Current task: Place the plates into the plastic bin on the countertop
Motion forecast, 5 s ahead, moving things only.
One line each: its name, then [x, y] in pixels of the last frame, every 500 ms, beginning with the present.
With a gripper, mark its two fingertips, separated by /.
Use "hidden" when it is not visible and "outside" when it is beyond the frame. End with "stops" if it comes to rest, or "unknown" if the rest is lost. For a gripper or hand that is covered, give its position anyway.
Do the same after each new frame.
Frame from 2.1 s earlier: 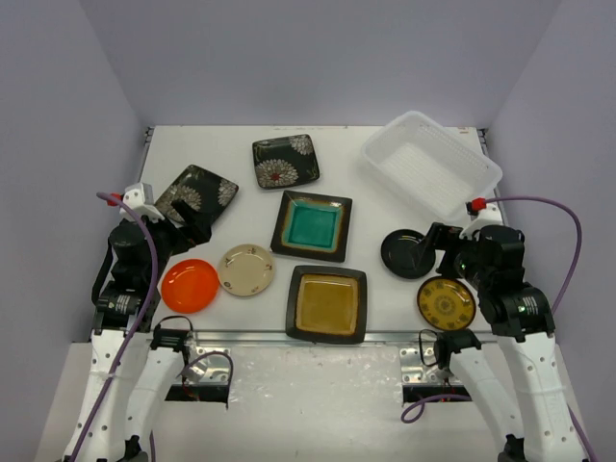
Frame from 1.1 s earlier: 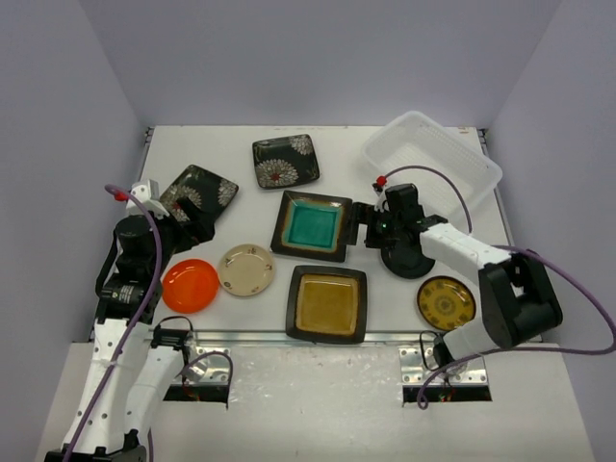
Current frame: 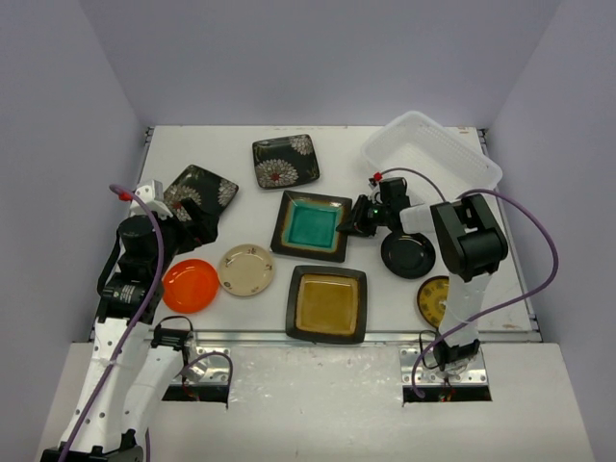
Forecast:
teal square plate: [312, 225] [312, 227] [346, 188] [404, 143] [418, 140] [422, 151] [411, 163] [408, 168] stops
white plastic bin: [432, 167] [432, 167] [432, 167] [432, 167] [432, 167] [429, 169] [423, 169] [419, 167] stops
robot's left gripper: [183, 225]/[216, 218] [184, 225]/[217, 218] [186, 225]/[219, 219] [189, 225]/[221, 220] [191, 226]/[224, 221] [191, 226]/[224, 221] [193, 226]/[226, 222] stops
robot's right gripper: [338, 230]/[341, 231] [337, 230]/[337, 230] [367, 194]/[367, 194] [424, 153]/[424, 153] [441, 140]/[441, 140] [443, 149]/[443, 149] [430, 164]/[432, 165] [420, 148]/[442, 169] [411, 128]/[442, 135] [420, 133]/[454, 131] [431, 134]/[464, 135]

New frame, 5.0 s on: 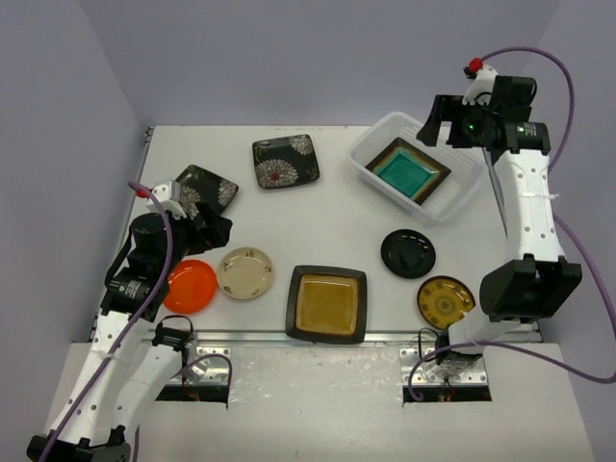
amber square plate: [326, 304] [326, 304] [326, 304] [328, 305] [323, 289] [324, 267] [332, 249] [344, 235] [367, 210] [395, 170] [431, 140]
robot's left gripper: [197, 227]/[229, 223] [245, 244]/[273, 239] [276, 300]/[303, 299] [299, 301]/[300, 301] [297, 274]/[297, 274] [300, 250]/[300, 250] [302, 237]/[302, 237] [311, 226]/[311, 226] [276, 205]/[298, 195] [203, 214]/[236, 207] [210, 231]/[245, 230]
robot's right gripper: [419, 136]/[451, 136] [355, 220]/[383, 219] [357, 257]/[381, 254] [356, 261]/[378, 258] [368, 246]/[395, 245] [379, 240]/[408, 240] [377, 238]/[401, 241] [366, 246]/[371, 249] [374, 238]/[374, 238] [423, 158]/[424, 159] [446, 153]/[446, 154]

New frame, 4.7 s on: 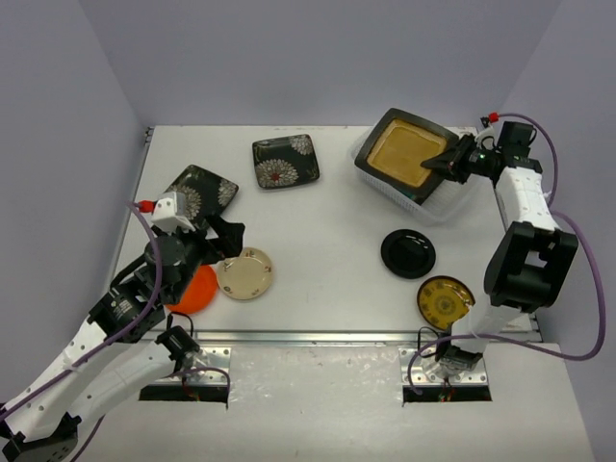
amber square plate: [406, 154] [430, 142] [426, 147] [422, 152] [420, 158] [416, 167] [410, 173] stops
robot's left gripper: [207, 228]/[242, 225] [211, 231]/[246, 231] [219, 234]/[253, 239] [220, 235]/[254, 241] [221, 235]/[255, 242] [221, 236]/[255, 242] [223, 236]/[257, 242] [221, 235]/[256, 240] [216, 225]/[247, 211] [163, 219]/[185, 194] [175, 233]/[192, 215]
robot's right gripper: [425, 164]/[425, 165] [448, 152]/[448, 152] [441, 165]/[442, 165] [435, 163]/[436, 164] [434, 170]/[435, 171] [427, 174]/[433, 182] [422, 163]/[438, 186] [417, 147]/[437, 168] [364, 224]/[385, 226] [363, 261]/[377, 259] [364, 270]/[377, 267]

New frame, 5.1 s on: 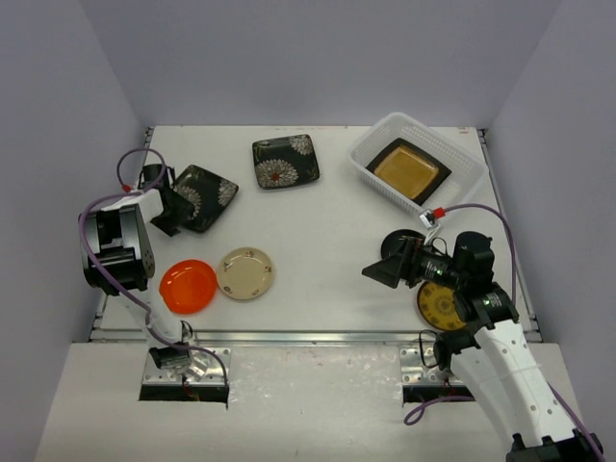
black floral square plate: [196, 198] [198, 197] [197, 201] [261, 216] [276, 226] [359, 179] [407, 132] [405, 158] [408, 169] stops
robot's left gripper: [178, 230]/[188, 218] [180, 223]/[180, 222] [173, 210]/[174, 210] [229, 221]/[229, 221] [240, 226]/[240, 226] [200, 201]/[226, 196] [214, 229]/[241, 229] [221, 231]/[248, 232] [221, 231]/[248, 232] [227, 228]/[252, 221] [247, 161]/[270, 149]
robot's right gripper: [364, 270]/[377, 267] [364, 269]/[379, 268] [359, 259]/[372, 260] [323, 206]/[336, 209] [307, 229]/[308, 229] [371, 197]/[371, 197] [433, 143]/[433, 143] [427, 159]/[429, 160] [435, 170]/[441, 176] [413, 137]/[440, 153] [373, 241]/[388, 245]

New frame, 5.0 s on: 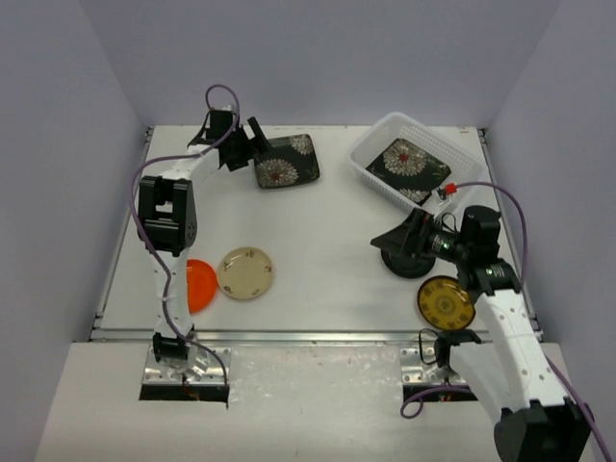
black floral square plate: [286, 162] [286, 162] [287, 167] [284, 214] [300, 229] [304, 230] [392, 172] [417, 167] [412, 166] [408, 170] [408, 170]
robot's left gripper: [247, 161]/[270, 149] [257, 163]/[265, 160] [261, 166]/[261, 165] [254, 218]/[254, 218] [265, 233]/[266, 233] [268, 238]/[272, 233] [231, 215]/[252, 216] [227, 239]/[251, 243] [227, 241]/[252, 245] [224, 237]/[250, 241] [286, 256]/[308, 252]
robot's right gripper: [373, 241]/[388, 245] [375, 261]/[388, 259] [373, 268]/[384, 267] [365, 237]/[378, 242] [332, 230]/[346, 232] [332, 227]/[332, 227] [426, 182]/[426, 182] [436, 177]/[436, 177] [424, 147]/[443, 170] [416, 157]/[439, 178] [391, 219]/[417, 228]

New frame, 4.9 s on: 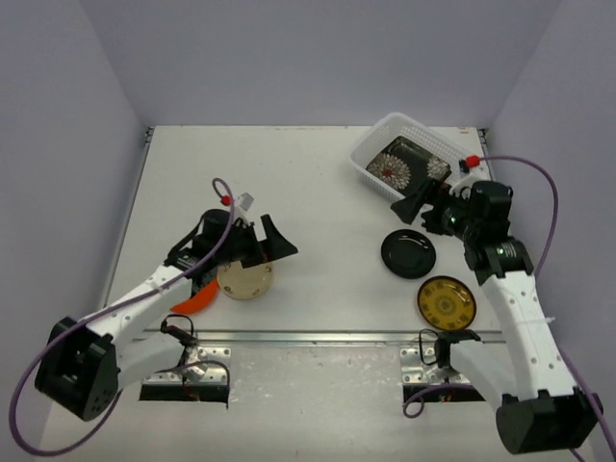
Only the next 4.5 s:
black round plate: [408, 253] [408, 253] [408, 253] [375, 257] [321, 238] [324, 256] [338, 238] [415, 157] [412, 166] [412, 170]
robot's left gripper: [273, 254]/[295, 250] [355, 249]/[372, 245] [384, 247]/[386, 247] [356, 252]/[356, 252] [296, 238]/[296, 238] [299, 252]/[299, 252] [261, 239]/[290, 237] [215, 228]/[250, 231] stops
robot's right gripper: [392, 205]/[419, 213] [393, 250]/[417, 257] [393, 253]/[417, 260] [388, 258]/[413, 266] [366, 260]/[378, 265] [354, 251]/[358, 253] [356, 235]/[356, 235] [427, 164]/[427, 164] [420, 162]/[425, 183] [419, 166]/[444, 188]

